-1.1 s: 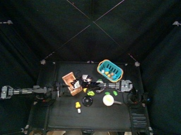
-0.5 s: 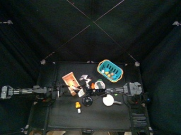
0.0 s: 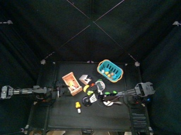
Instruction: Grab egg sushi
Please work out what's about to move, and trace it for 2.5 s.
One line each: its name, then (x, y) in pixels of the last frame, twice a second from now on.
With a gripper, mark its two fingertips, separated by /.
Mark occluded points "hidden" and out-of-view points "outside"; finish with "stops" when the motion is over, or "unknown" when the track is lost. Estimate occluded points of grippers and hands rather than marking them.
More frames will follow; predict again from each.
robot's right gripper: (87, 98)/(91, 95) (103, 101)/(108, 99) (106, 103)/(110, 100) (106, 101)/(110, 98) stops

